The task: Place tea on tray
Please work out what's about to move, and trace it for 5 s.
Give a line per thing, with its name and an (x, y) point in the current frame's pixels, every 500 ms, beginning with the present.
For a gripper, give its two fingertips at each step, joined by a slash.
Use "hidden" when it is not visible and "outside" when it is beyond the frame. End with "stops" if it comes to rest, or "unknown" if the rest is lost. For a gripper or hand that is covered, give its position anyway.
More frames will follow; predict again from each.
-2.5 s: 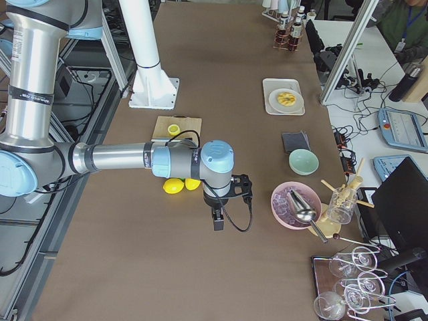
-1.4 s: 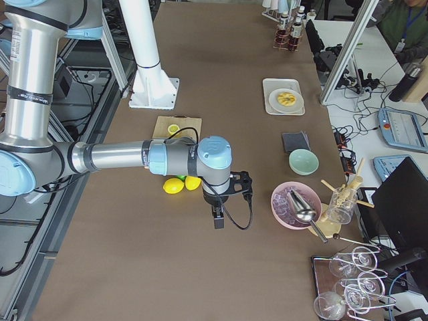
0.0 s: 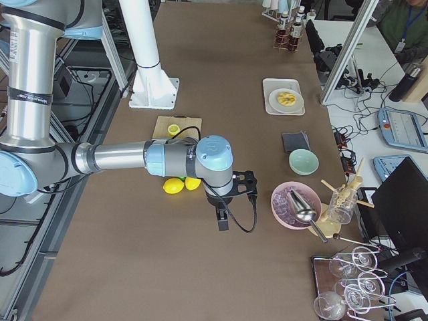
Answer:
dark tea bottle with white cap: (282, 29) (282, 29) (282, 29) (282, 29) (282, 29) (282, 29) (282, 29) (282, 29) (282, 27) (283, 18) (283, 9)
robot's left gripper: outside outside outside outside outside outside/(279, 7) (285, 6)/(283, 13) (287, 10)/(285, 16) (286, 12)/(285, 17) (288, 9)/(287, 11) outside
robot's right gripper: (221, 201)/(224, 226) (226, 198)/(230, 223) (243, 193)/(249, 216) (260, 181)/(267, 203) (266, 175)/(273, 196) (270, 169)/(278, 190) stops

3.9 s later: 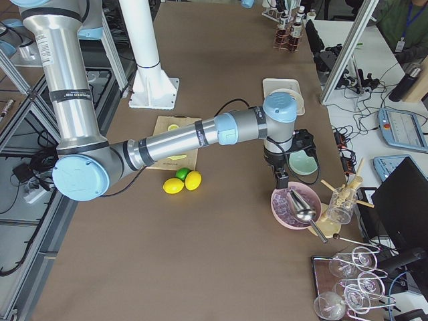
dark tea bottle with white cap: (282, 29) (282, 20) (283, 10) (278, 5) (267, 9) (257, 37) (246, 55) (235, 71) (228, 80) stops
robot's left gripper: (286, 12)/(285, 17) (287, 11)/(287, 13) outside outside outside (261, 21)/(257, 22) (244, 50)/(240, 52) (233, 63)/(229, 65) (232, 65)/(228, 68) (232, 64)/(227, 67) (238, 53)/(227, 60)
robot's right gripper: (271, 166)/(279, 187) (272, 166)/(280, 187) (271, 167)/(279, 188) (270, 165)/(278, 186) (269, 158)/(277, 178) (265, 150)/(273, 171) (261, 146)/(270, 166) (261, 144)/(270, 165) stops

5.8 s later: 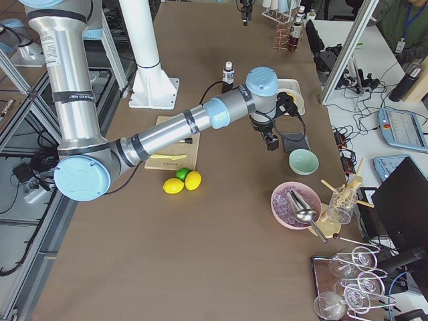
dark tea bottle with white cap: (228, 80) (228, 80) (228, 80) (228, 80) (228, 80) (228, 80) (228, 80) (228, 80) (228, 80) (243, 74) (259, 68)
robot's left gripper: (250, 21)/(246, 26) outside/(240, 5) outside stops
robot's right gripper: (258, 130)/(270, 148) (253, 106)/(267, 121) (247, 78)/(260, 91) (232, 65)/(244, 75) (220, 61)/(230, 69) (219, 60)/(229, 68) (223, 60)/(233, 67) (227, 61)/(235, 68) (229, 63)/(234, 68) (233, 61)/(236, 64) (252, 51)/(255, 55)

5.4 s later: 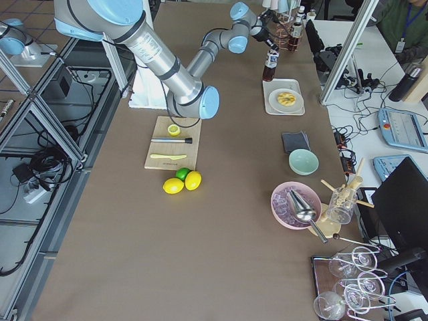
dark tea bottle with white cap: (271, 64) (281, 69) (282, 71) (280, 72) stops
robot's left gripper: outside outside outside outside outside outside outside outside/(226, 1) stops
robot's right gripper: (274, 47)/(277, 50) (289, 52)/(291, 55) (287, 54)/(290, 58) (284, 56)/(286, 59) (284, 56)/(287, 59) (283, 46)/(288, 56) (280, 40)/(284, 53) (271, 71)/(272, 86) (242, 152)/(246, 169) (210, 209)/(211, 232) (204, 223)/(201, 247)

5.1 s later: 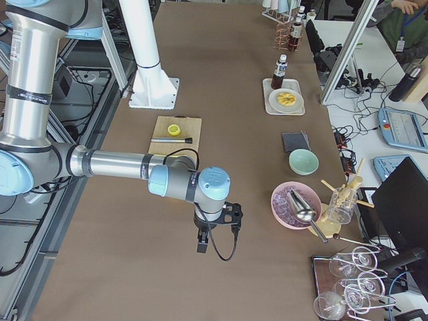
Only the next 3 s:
robot's right gripper: (204, 224)/(201, 248) (201, 231)/(198, 255) (200, 239)/(196, 264) (202, 232)/(199, 257) (203, 230)/(200, 255) stops

